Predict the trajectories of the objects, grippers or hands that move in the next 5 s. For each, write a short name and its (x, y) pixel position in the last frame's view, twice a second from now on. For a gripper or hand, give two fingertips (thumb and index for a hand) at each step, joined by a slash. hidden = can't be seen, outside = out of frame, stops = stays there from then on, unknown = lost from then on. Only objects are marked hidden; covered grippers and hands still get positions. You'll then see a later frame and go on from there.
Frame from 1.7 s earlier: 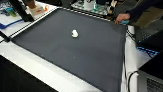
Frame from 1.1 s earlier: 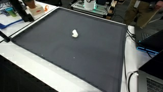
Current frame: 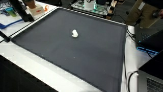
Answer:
gripper: outside (68, 7)/(79, 8) (69, 15)/(80, 17) (72, 16)/(82, 17) (70, 14)/(81, 15) (75, 17)/(85, 19) (75, 17)/(86, 19) (75, 18)/(87, 20) (78, 21)/(89, 23) (73, 26)/(83, 29) (72, 28)/(82, 31)

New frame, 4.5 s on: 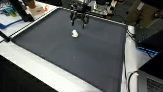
gripper: (74, 26)/(84, 28) (72, 28)/(82, 31) (71, 27)/(81, 29) (72, 25)/(81, 27) (71, 25)/(80, 27) (71, 26)/(81, 28) (71, 26)/(81, 29) (72, 26)/(82, 29) (70, 23)/(80, 27) (68, 23)/(79, 27) (68, 23)/(78, 28)

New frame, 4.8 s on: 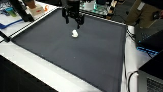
gripper: (68, 23)/(78, 28) (67, 21)/(78, 26) (65, 21)/(76, 27) (65, 23)/(75, 29) (64, 24)/(75, 31) (63, 25)/(74, 31) (61, 27)/(72, 34) (58, 28)/(69, 34) (56, 28)/(67, 35) (57, 27)/(68, 34) (60, 25)/(70, 31)

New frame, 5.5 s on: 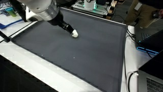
black handheld controller: (156, 14) (157, 14) (157, 14) (157, 14) (156, 15) (152, 15) (153, 16) hidden hidden (150, 15) hidden
human hand: (160, 11)/(159, 15) (161, 12)/(161, 15) (161, 12)/(161, 15) (161, 12)/(160, 15) (160, 12)/(159, 16) (157, 14)/(154, 18) (157, 15)/(155, 19) outside outside (155, 14)/(153, 18) (143, 11)/(141, 14)
gripper: (61, 26)/(71, 32) (60, 25)/(68, 31) (61, 25)/(68, 31) (62, 26)/(68, 32) (64, 26)/(70, 33) (62, 19)/(71, 24) (68, 6)/(79, 10) (69, 5)/(80, 10) (70, 5)/(81, 9) outside outside

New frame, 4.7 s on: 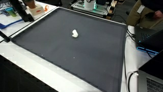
teal measuring scoop: hidden hidden hidden hidden (107, 1) (107, 1) (107, 1) (103, 2) (89, 7) (80, 12) (76, 18)
human hand: (155, 14)/(153, 18) (137, 9)/(135, 12) (119, 5)/(117, 7) (102, 1)/(101, 2) (109, 1)/(107, 1) outside (139, 9)/(138, 14) (148, 9)/(147, 13) outside (157, 12)/(154, 16) (158, 12)/(155, 16)
gripper: outside outside outside outside outside outside outside outside outside (75, 0)/(82, 3) (72, 5)/(78, 8)

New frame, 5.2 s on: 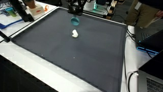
teal measuring scoop: (75, 20) (75, 24) (76, 26) (77, 21) (84, 13) (92, 4) (100, 2) (118, 1) hidden hidden hidden
human hand: (158, 12)/(155, 16) (158, 12)/(155, 16) (158, 12)/(155, 16) (156, 13)/(153, 16) (151, 12)/(149, 15) (145, 11)/(144, 15) (128, 1)/(125, 5) (122, 3)/(121, 5) outside outside outside
gripper: (71, 9)/(78, 12) (72, 16)/(78, 17) (72, 19)/(78, 21) (72, 10)/(79, 12) outside outside outside outside outside outside (73, 4)/(83, 7)

